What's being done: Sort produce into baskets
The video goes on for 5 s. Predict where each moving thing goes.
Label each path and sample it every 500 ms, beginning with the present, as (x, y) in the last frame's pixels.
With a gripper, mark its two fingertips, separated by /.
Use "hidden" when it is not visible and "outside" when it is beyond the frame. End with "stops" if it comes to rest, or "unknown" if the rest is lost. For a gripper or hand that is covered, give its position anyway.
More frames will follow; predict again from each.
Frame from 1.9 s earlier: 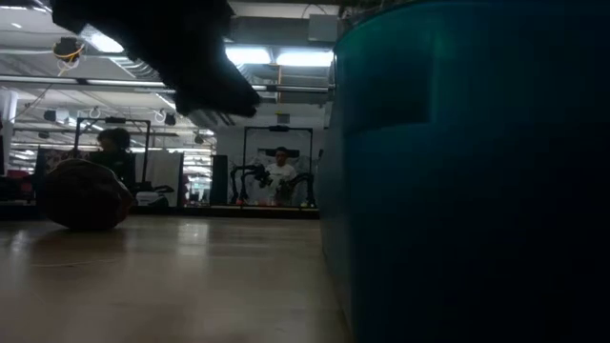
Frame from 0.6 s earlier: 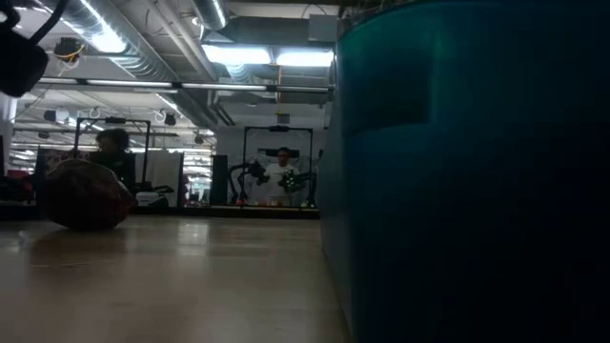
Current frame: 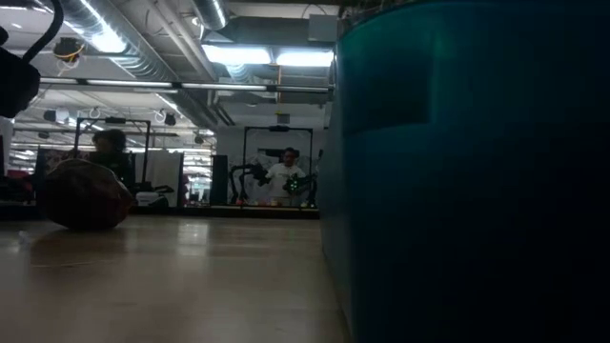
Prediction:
robot's right gripper: outside outside outside outside outside/(608, 107) outside (595, 44)/(531, 55) outside outside outside (524, 61)/(505, 76)

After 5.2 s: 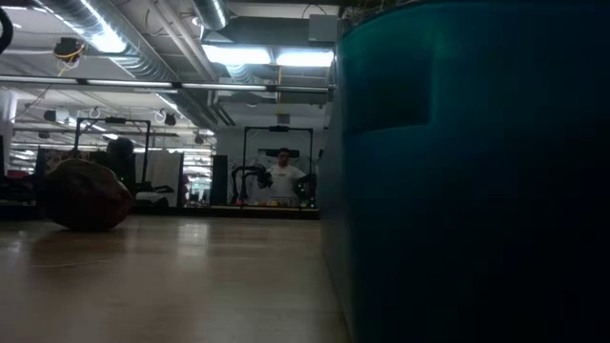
small greenish produce: hidden hidden hidden (281, 41) (286, 39) (294, 35) (296, 30) stops
robot's left gripper: outside outside outside (247, 58)/(249, 25) (306, 47)/(308, 24) (308, 44)/(309, 20) (310, 33)/(312, 10) stops
robot's right gripper: (524, 79)/(505, 99) (513, 82)/(496, 105) (489, 45)/(476, 77) outside/(418, 27) (347, 10)/(349, 32) outside/(310, 14) (296, 8)/(302, 23) (291, 11)/(296, 26) (287, 8)/(293, 23) (287, 9)/(293, 23) (289, 13)/(293, 23)

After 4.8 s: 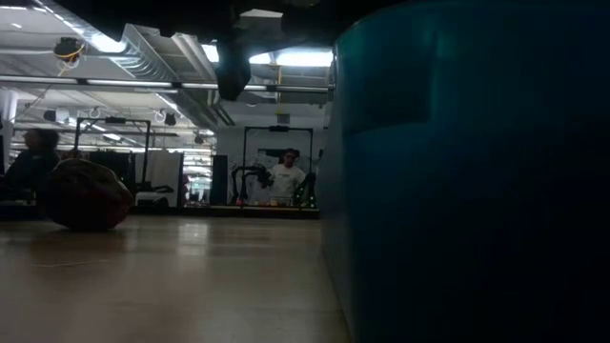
robot's left gripper: (309, 37)/(311, 14) (308, 43)/(310, 20) (309, 54)/(311, 32) (309, 56)/(311, 34) (309, 68)/(314, 22) (307, 63)/(311, 17) (301, 71)/(305, 25) (215, 79)/(210, 26) outside outside outside
robot's right gripper: (289, 13)/(293, 22) (289, 15)/(293, 24) (290, 21)/(294, 29) (290, 21)/(294, 29) (295, 13)/(299, 20) (350, 38)/(347, 43) (552, 55)/(523, 85) outside outside outside outside

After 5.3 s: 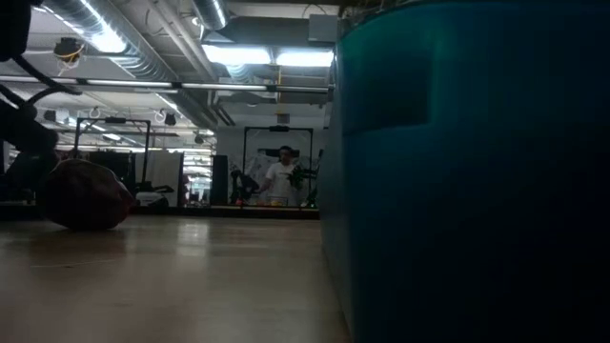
small red produce: hidden hidden (6, 126) (225, 51) (283, 32) (288, 27) (302, 32) (319, 39) (335, 47) hidden hidden
robot's left gripper: outside outside outside (259, 46)/(265, 3) (289, 52)/(295, 15) (295, 42)/(300, 5) (294, 43)/(299, 7) (292, 62)/(297, 8) (288, 74)/(291, 21) (271, 104)/(275, 57) (272, 104)/(274, 58)
robot's right gripper: outside/(608, 144) (588, 104)/(559, 137) (477, 39)/(450, 77) (399, 5)/(370, 33) (321, 1)/(309, 11) outside/(275, 1) (277, 17)/(276, 17) (277, 18)/(276, 18) (320, 44)/(315, 47) (494, 74)/(466, 91) outside

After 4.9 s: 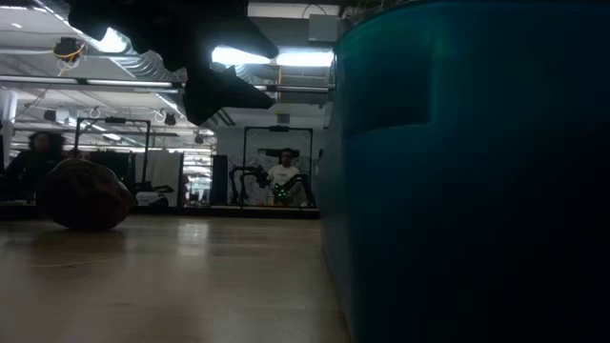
large dark red produce: (85, 194) (85, 194) (85, 194) (85, 194) (85, 194) (85, 194) (85, 194) (85, 194) (85, 194) (166, 139) (246, 83)
robot's left gripper: (272, 104)/(274, 58) (272, 103)/(275, 58) (275, 106)/(278, 59) (278, 111)/(272, 54) (232, 111)/(222, 72) (138, 135)/(126, 106) (125, 139)/(133, 104) (90, 173)/(86, 155) (90, 194)/(84, 184) (73, 206)/(68, 197) (231, 98)/(243, 33)

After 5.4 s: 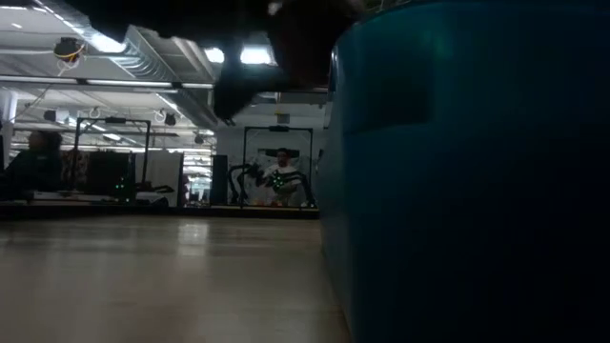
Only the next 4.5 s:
robot's left gripper: (313, 75)/outside (386, 119)/(418, 32) (389, 115)/(415, 24) (390, 115)/(414, 31) (389, 118)/(415, 29) (336, 50)/outside outside (173, 41)/outside (165, 80)/(146, 49) (170, 90)/(150, 69)
robot's right gripper: outside outside outside/(603, 166) outside/(603, 166) outside/(604, 166) outside/(577, 125) (539, 30)/(513, 60) (505, 38)/(495, 49) (477, 57)/(476, 59) (448, 68)/(448, 69)

